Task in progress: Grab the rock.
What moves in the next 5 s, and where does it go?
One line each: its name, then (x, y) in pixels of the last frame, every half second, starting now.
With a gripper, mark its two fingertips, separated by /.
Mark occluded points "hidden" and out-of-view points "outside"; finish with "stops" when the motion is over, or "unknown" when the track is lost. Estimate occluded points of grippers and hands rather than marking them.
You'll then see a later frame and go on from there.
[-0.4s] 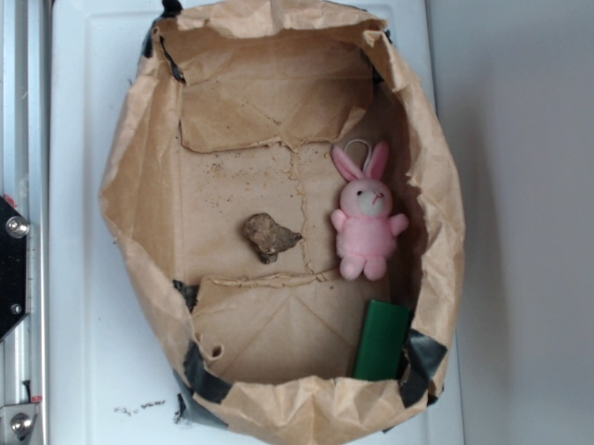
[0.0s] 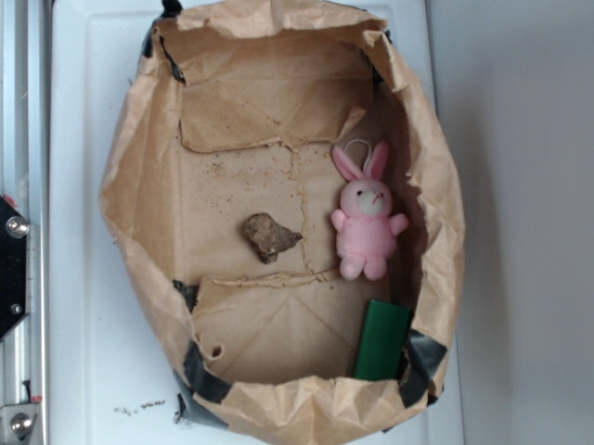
robot's right gripper: outside (102, 148)/(106, 284) (210, 112)/(207, 224) (251, 124)/(251, 224) (263, 135)/(266, 229) (266, 137)/(268, 232) (264, 166)/(262, 257) (281, 220)/(276, 313) (282, 220)/(277, 313) (288, 214)/(285, 302) (284, 215)/(281, 297)

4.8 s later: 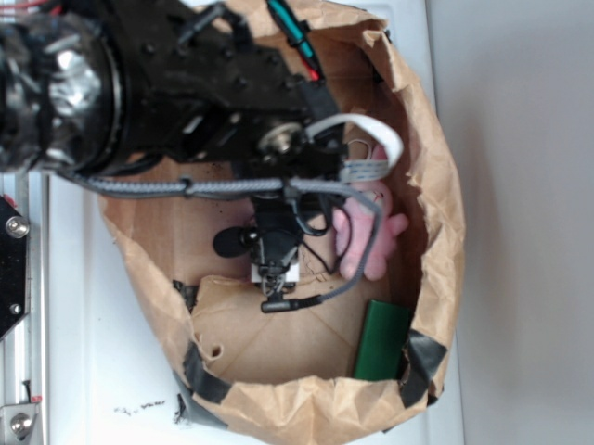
robot's right gripper: (293, 213)/(291, 296) (258, 219)/(252, 299) (251, 222)/(241, 304) (274, 220)/(269, 299) (280, 222)/(275, 300) (274, 230)/(269, 308) (277, 241)/(268, 320) (286, 240)/(279, 320) (303, 233)/(299, 313) (294, 237)/(287, 316) (280, 252)/(274, 310)

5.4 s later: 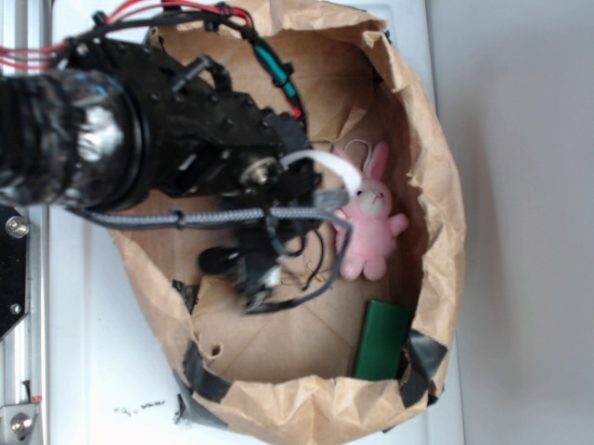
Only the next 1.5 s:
robot's right gripper: (278, 253)/(274, 308) (307, 255)/(314, 320) (322, 203)/(343, 276) (317, 177)/(333, 254)

